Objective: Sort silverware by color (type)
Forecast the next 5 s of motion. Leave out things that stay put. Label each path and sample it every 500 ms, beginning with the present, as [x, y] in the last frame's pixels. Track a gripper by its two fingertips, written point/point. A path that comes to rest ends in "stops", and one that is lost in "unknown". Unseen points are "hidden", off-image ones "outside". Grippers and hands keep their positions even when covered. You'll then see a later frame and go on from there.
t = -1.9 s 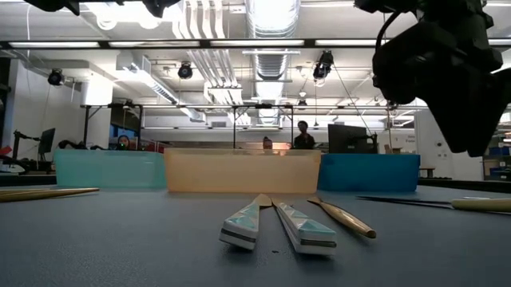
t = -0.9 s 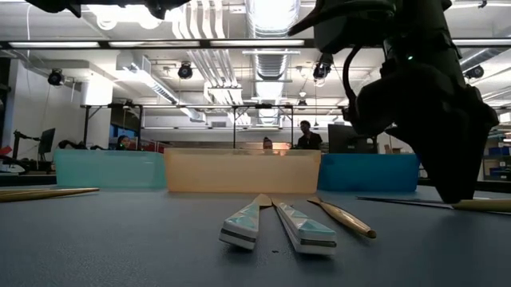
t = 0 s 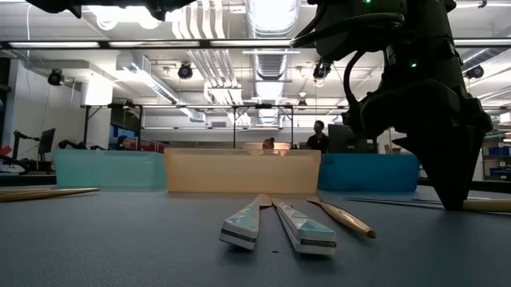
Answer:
cream-handled knife: [446, 203] [437, 203] [427, 166] [369, 121] [294, 71] [254, 43] [273, 62] [304, 93] [335, 123] [343, 136] [344, 145]
robot's left gripper: outside outside outside [204, 6]/[203, 4] [204, 8]/[203, 6] stops
robot's right gripper: [451, 219]/[454, 218] [439, 209]/[440, 209] [421, 168]/[421, 168] [345, 115]/[346, 116] [284, 63]/[284, 64] [245, 29]/[245, 29] [271, 61]/[272, 61] [309, 96]/[310, 96] [333, 121]/[334, 121] [337, 135]/[338, 135] [351, 150]/[352, 150]

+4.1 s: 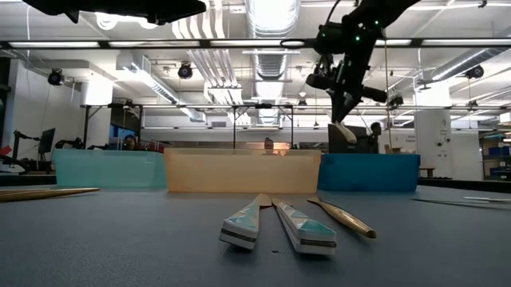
cream-handled knife: [342, 129] [343, 138] [344, 147] hidden hidden hidden hidden hidden hidden hidden hidden
robot's right gripper: [335, 122]/[336, 123] [338, 140]/[339, 140] [352, 151]/[352, 151] [353, 161]/[354, 161] [353, 169]/[355, 169] [350, 172]/[352, 172] [350, 172]/[352, 171] [350, 172]/[352, 171] [350, 172]/[354, 172] [348, 171]/[352, 170] [344, 169]/[345, 169]

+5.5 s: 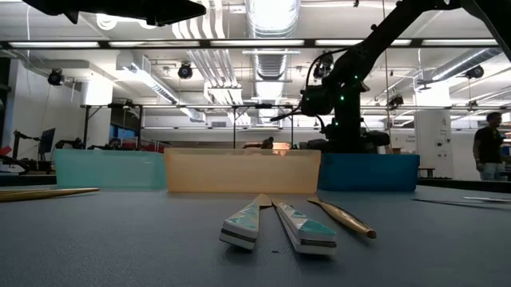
robot's left gripper: [204, 11]/[203, 10] [204, 11]/[203, 10] [204, 11]/[203, 10] [204, 12]/[202, 10] [193, 35]/[190, 25] [164, 50]/[164, 38] [63, 142]/[67, 134] [36, 176]/[39, 172] [50, 162]/[51, 161] [43, 183]/[45, 185] [56, 187]/[59, 190]
robot's right gripper: [348, 176]/[349, 176] [355, 183]/[356, 183] [350, 176]/[350, 176] [331, 135]/[331, 135] [309, 97]/[309, 97] [311, 94]/[311, 94] [309, 100]/[310, 100] stops

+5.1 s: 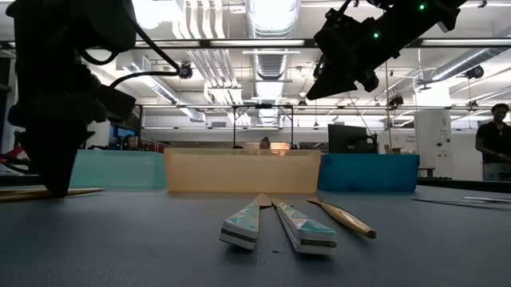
gold knife: [46, 195] [55, 195] [56, 195] [57, 195] [64, 186] [71, 178] [94, 153] [142, 104] [196, 96] [221, 92] [225, 92]
robot's left gripper: [57, 191]/[60, 193] [71, 194]/[74, 195] [78, 194]/[81, 195] [80, 197]/[83, 198] [80, 198]/[83, 198] [86, 195]/[86, 195] [119, 148]/[119, 148] [176, 94]/[176, 94] [219, 91]/[219, 91] [236, 88]/[236, 88] [250, 82]/[250, 83]
robot's right gripper: [308, 99]/[308, 99] [307, 99]/[308, 99] [307, 99]/[307, 99] [307, 99]/[307, 99] [307, 99]/[307, 99] [307, 99]/[307, 99] [304, 99]/[304, 99] [300, 86]/[300, 86] [303, 60]/[303, 65] [280, 63]/[283, 90] [263, 76]/[269, 103]

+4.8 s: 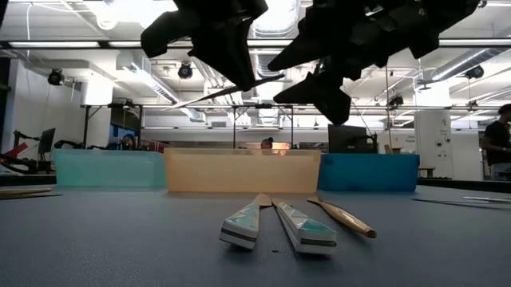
gold knife: [224, 92] [226, 91] [227, 88] [223, 80] [238, 77] [247, 75] hidden hidden hidden hidden hidden
robot's left gripper: [247, 84]/[247, 84] [256, 79]/[256, 79] [257, 78]/[257, 78] [258, 77]/[257, 79] [258, 45]/[249, 54] outside outside outside outside outside outside
robot's right gripper: [267, 72]/[272, 100] [261, 76]/[266, 100] [261, 80]/[265, 98] [264, 91]/[264, 92] [263, 93]/[263, 94] [255, 65]/[255, 66] [267, 29]/[267, 30] outside outside outside outside

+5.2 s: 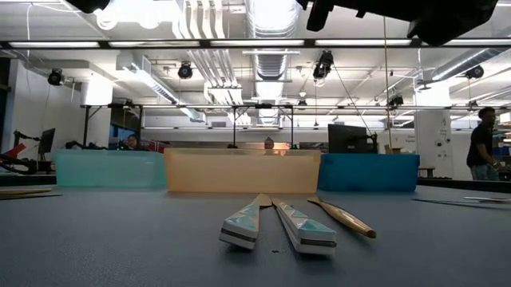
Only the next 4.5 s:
gold knife: hidden hidden hidden hidden [148, 96] [137, 116] [127, 133] [120, 140] [120, 150] [120, 162]
robot's left gripper: outside outside outside [168, 61]/[168, 61] [150, 100]/[150, 100] [147, 120]/[147, 120] [131, 137]/[131, 137] [124, 144]/[125, 144] [126, 150]/[126, 150] [129, 160]/[129, 160]
robot's right gripper: outside outside [258, 8]/[262, 16] [262, 27]/[267, 34] [280, 72]/[286, 76] [303, 107]/[308, 108] [313, 121]/[318, 121] [313, 121]/[318, 122] [306, 105]/[311, 106] [307, 105]/[312, 106]

